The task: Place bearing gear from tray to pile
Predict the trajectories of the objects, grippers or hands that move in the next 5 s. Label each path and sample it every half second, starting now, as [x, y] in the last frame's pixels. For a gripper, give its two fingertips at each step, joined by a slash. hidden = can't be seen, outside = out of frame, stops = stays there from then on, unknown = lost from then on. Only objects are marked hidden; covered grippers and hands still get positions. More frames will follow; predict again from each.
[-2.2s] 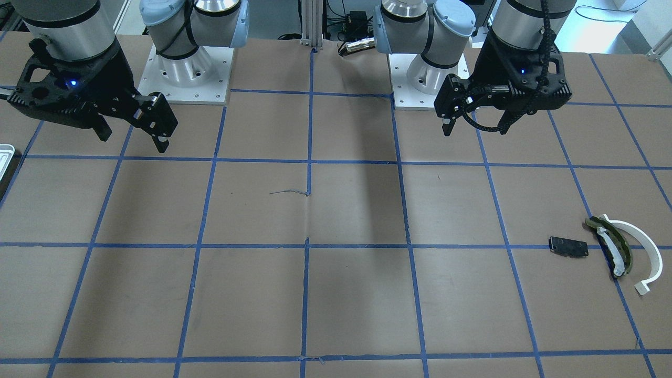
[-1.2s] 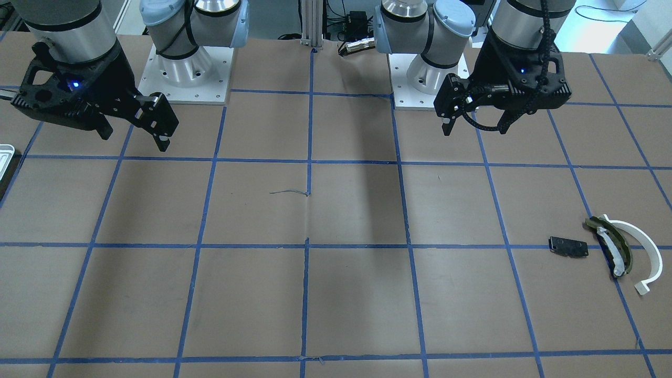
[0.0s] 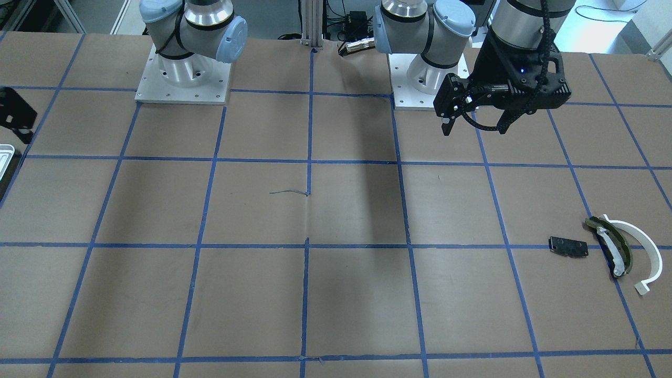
robot's right gripper: [26, 140]/outside outside outside outside outside outside outside outside outside outside [61, 122]/[47, 119]

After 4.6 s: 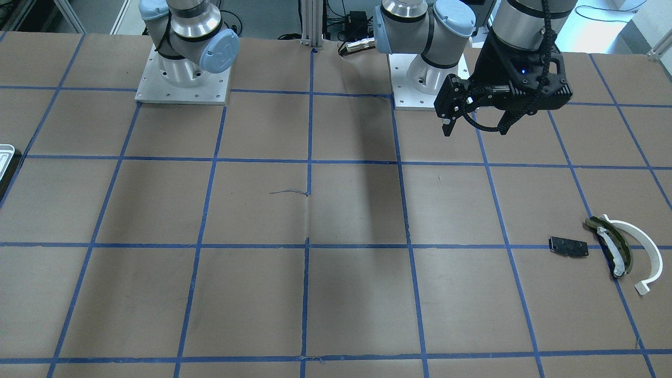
small black bearing gear: hidden hidden hidden hidden [313, 224] [300, 232] [285, 242] [281, 244] [281, 244] hidden hidden
robot's left gripper: [498, 132]/[447, 134] [498, 132]/[448, 134] [498, 132]/[447, 133] [498, 132]/[448, 134] [498, 132]/[448, 134] [499, 133]/[448, 134] [467, 144]/[419, 146] [396, 177]/[350, 183] [336, 218]/[296, 229] [308, 237]/[275, 258] [297, 245]/[264, 262]
robot's right gripper: outside [74, 122]/[61, 119] [195, 142]/[183, 139] [287, 180]/[277, 176] [316, 196]/[306, 193] [312, 198]/[282, 189] [216, 166]/[173, 160] [90, 145]/[39, 144] outside outside outside

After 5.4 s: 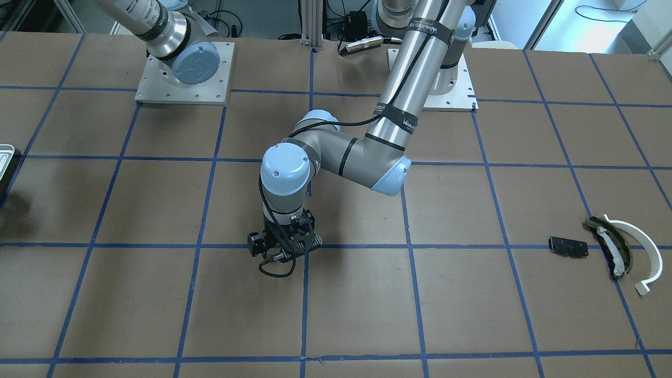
robot's left gripper: [297, 241]/[264, 256] [298, 235]/[275, 245] [294, 240]/[284, 245] [317, 237]/[306, 240] [428, 240]/[417, 243] [544, 229]/[534, 228] [562, 210]/[552, 209] [555, 209]/[546, 209] [571, 221]/[554, 220] [546, 238]/[524, 239] [456, 248]/[432, 252]
robot's right gripper: outside outside outside outside [81, 138]/[74, 137] [234, 175]/[227, 174] [309, 211]/[303, 210] [322, 216]/[300, 211] [279, 203]/[237, 196] [188, 161]/[136, 157] [182, 132]/[126, 129]

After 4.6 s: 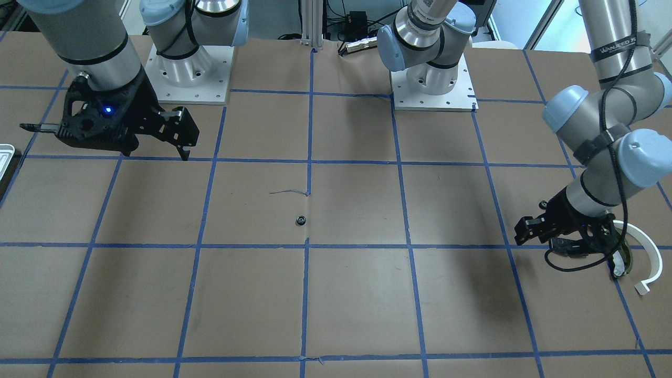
robot's left gripper: [538, 240]/[516, 242] [445, 248]/[421, 252] [367, 228]/[336, 234] [331, 210]/[295, 217] [319, 215]/[286, 222] [313, 220]/[286, 225] [307, 222]/[295, 224] [321, 226]/[309, 228] [418, 236]/[405, 236] [523, 220]/[509, 219] [571, 204]/[559, 204]
robot's right gripper: [186, 156]/[133, 152] [182, 131]/[126, 128] [174, 132]/[118, 127] [175, 133]/[119, 128] [175, 133]/[119, 129] [172, 135]/[114, 131] stops

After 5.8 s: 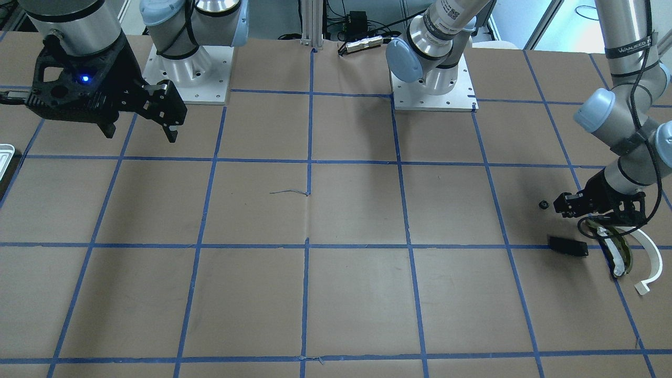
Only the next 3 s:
robot's left gripper: [570, 216]/[559, 216] [560, 210]/[550, 210] [568, 208]/[545, 208] [584, 213]/[546, 211] [517, 193]/[468, 191] [490, 141]/[438, 140] [482, 129]/[429, 127]

